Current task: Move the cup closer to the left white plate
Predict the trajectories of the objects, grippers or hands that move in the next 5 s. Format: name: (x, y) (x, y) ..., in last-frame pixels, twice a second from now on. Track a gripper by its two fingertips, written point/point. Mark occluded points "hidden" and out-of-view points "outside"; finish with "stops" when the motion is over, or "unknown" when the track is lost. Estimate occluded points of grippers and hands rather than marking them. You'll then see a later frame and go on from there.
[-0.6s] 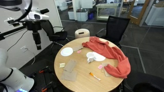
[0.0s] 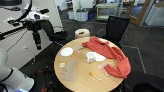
gripper: (40, 49)/(39, 45) (41, 49)/(39, 45) (52, 49)/(49, 45) (68, 50)/(64, 46) (71, 51)/(66, 47) (73, 50)/(68, 47) (79, 51)/(73, 48) (85, 51)/(78, 49) (88, 54)/(81, 52) (89, 55)/(82, 53) (89, 53)/(83, 52)

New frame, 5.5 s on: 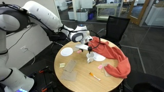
white mug: (90, 57) (90, 57) (90, 57) (88, 54) (87, 52) (84, 50) (76, 50) (72, 50) (73, 51) (73, 52) (73, 53)
gripper: (90, 53)/(83, 52) (90, 54)/(83, 53) (89, 56)/(85, 55) (88, 56)/(87, 56) (87, 55)/(86, 55) (81, 49)/(81, 49) (73, 48)/(73, 48) (70, 49)/(69, 49) (71, 50)/(71, 49) (73, 51)/(72, 51) (72, 52)/(72, 52)

